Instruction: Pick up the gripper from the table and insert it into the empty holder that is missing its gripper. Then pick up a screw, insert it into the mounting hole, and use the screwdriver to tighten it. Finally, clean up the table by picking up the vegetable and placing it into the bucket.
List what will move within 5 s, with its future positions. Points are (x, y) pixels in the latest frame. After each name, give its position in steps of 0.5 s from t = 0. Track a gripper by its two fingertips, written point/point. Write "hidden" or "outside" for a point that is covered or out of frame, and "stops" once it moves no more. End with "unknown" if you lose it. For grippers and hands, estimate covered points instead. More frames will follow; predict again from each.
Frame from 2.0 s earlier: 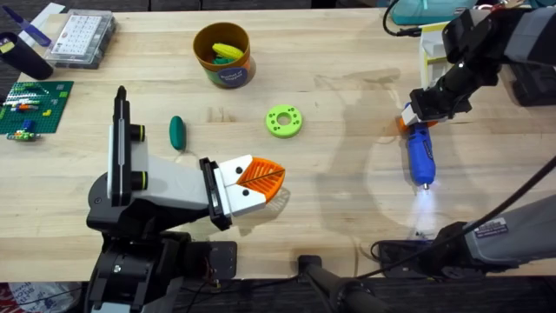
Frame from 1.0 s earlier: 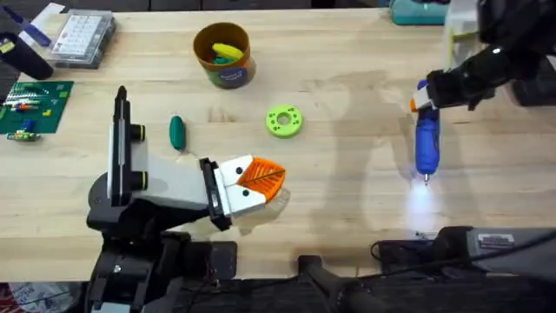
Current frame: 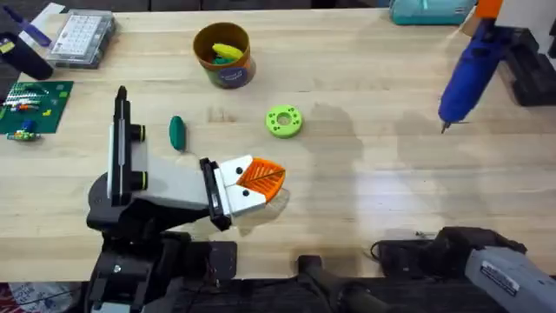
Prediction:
blue electric screwdriver: (475, 61) (458, 30) (398, 17) (337, 32) (278, 43) (237, 57) (212, 75) (207, 83) (205, 89) stops
right gripper: (475, 12)/(495, 14) (465, 0)/(485, 0) (398, 0)/(419, 0) (327, 0)/(341, 0) (255, 19)/(268, 4) (208, 50)/(227, 17) (183, 82)/(203, 33) (178, 93)/(197, 41) (178, 99)/(195, 48) stops

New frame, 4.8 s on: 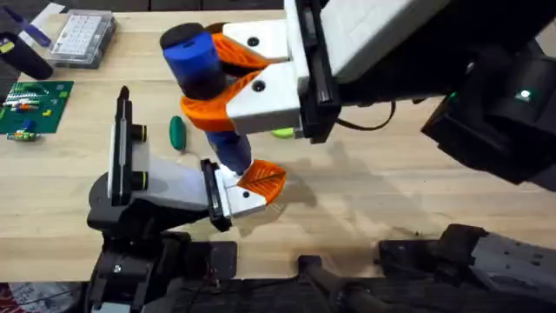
blue electric screwdriver: (208, 96) (204, 89) (201, 86) (204, 91) (203, 89) (205, 91) (206, 94) (207, 95) (209, 96) (210, 97) (200, 79)
right gripper: (181, 103)/(196, 54) (176, 97)/(193, 48) (173, 94)/(191, 45) (176, 99)/(194, 50) (175, 97)/(192, 47) (177, 99)/(194, 50) (179, 101)/(196, 53) (180, 102)/(197, 54) (182, 102)/(199, 55) (183, 103)/(200, 56) (170, 87)/(188, 39)

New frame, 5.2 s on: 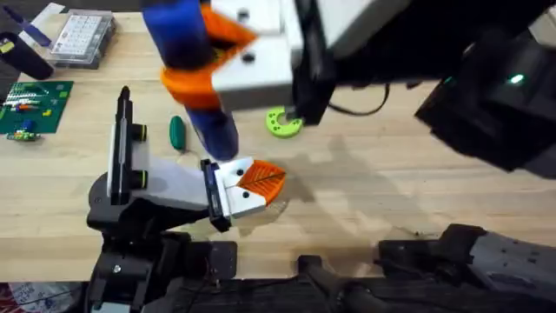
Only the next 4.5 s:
blue electric screwdriver: (193, 66) (185, 24) (251, 35) hidden hidden hidden hidden hidden hidden hidden
left gripper: (285, 171)/(286, 174) (285, 171)/(286, 174) (285, 171)/(286, 174) (285, 171)/(286, 174) (285, 171)/(286, 174) (285, 171)/(286, 174) (285, 171)/(286, 174) (285, 170)/(286, 173) (280, 162)/(283, 167) (268, 140)/(276, 151)
right gripper: (162, 76)/(181, 28) (139, 7)/(168, 0) (215, 30)/(240, 12) (285, 50)/(295, 29) (328, 64)/(329, 41) (331, 69)/(330, 47) (332, 73)/(331, 47) (333, 78)/(332, 42) (339, 77)/(342, 39) (347, 67)/(366, 34)

